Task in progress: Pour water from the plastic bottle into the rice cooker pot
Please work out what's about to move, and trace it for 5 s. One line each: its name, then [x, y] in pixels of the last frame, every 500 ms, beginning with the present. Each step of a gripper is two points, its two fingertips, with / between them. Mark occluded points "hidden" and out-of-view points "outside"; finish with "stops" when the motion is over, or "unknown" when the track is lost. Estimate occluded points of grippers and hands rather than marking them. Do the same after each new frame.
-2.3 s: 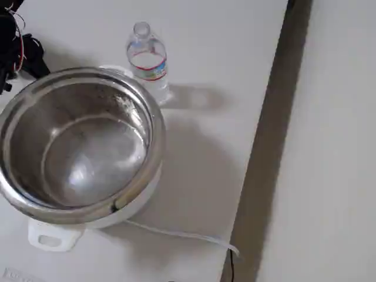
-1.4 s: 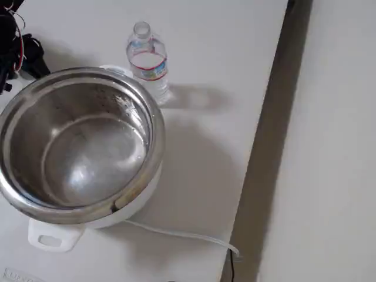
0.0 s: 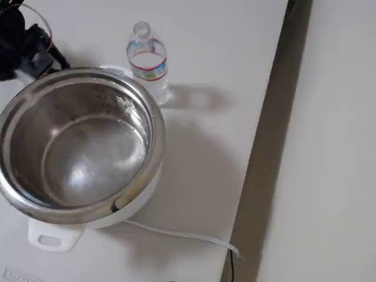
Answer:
clear plastic water bottle: [149, 66] [149, 66] [149, 66] [151, 60] [155, 49] [158, 39] [117, 33] [98, 35] [99, 40] [106, 47] [106, 48]
black robot gripper: [63, 84]/[72, 71] [95, 86]/[102, 63] [127, 89]/[133, 55] [145, 83]/[150, 48] [153, 72]/[157, 43] [161, 61]/[165, 37] [126, 48]/[135, 22] [102, 35]/[119, 15] [92, 22]/[119, 15] [96, 43]/[120, 31] [95, 46]/[119, 33]

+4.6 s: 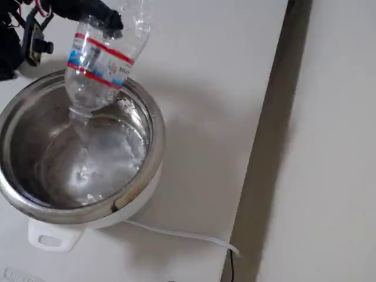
clear plastic water bottle: [107, 49] [106, 48] [104, 47] [102, 47] [100, 49] [98, 51] [97, 49] [98, 41] [107, 39] [117, 39] [128, 39]
black robot gripper: [97, 47]/[120, 34] [94, 46]/[119, 33] [92, 44]/[118, 32] [89, 44]/[116, 32] [86, 47]/[114, 34] [83, 50]/[112, 36] [85, 44]/[113, 32] [93, 27]/[119, 19] [105, 33]/[124, 23] [117, 46]/[129, 31] [129, 58]/[134, 40]

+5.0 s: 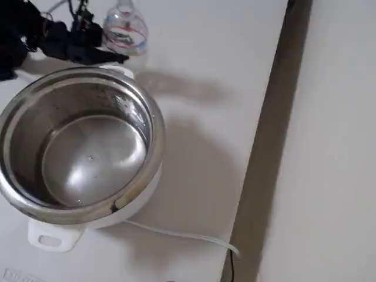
clear plastic water bottle: [128, 39] [141, 59] [147, 68] stops
black robot gripper: [129, 58]/[134, 40] [147, 83]/[150, 57] [146, 92]/[151, 60] [133, 92]/[140, 54] [117, 89]/[125, 54] [97, 86]/[102, 63] [76, 82]/[80, 71] [61, 80]/[64, 77] [53, 82]/[56, 79] stops

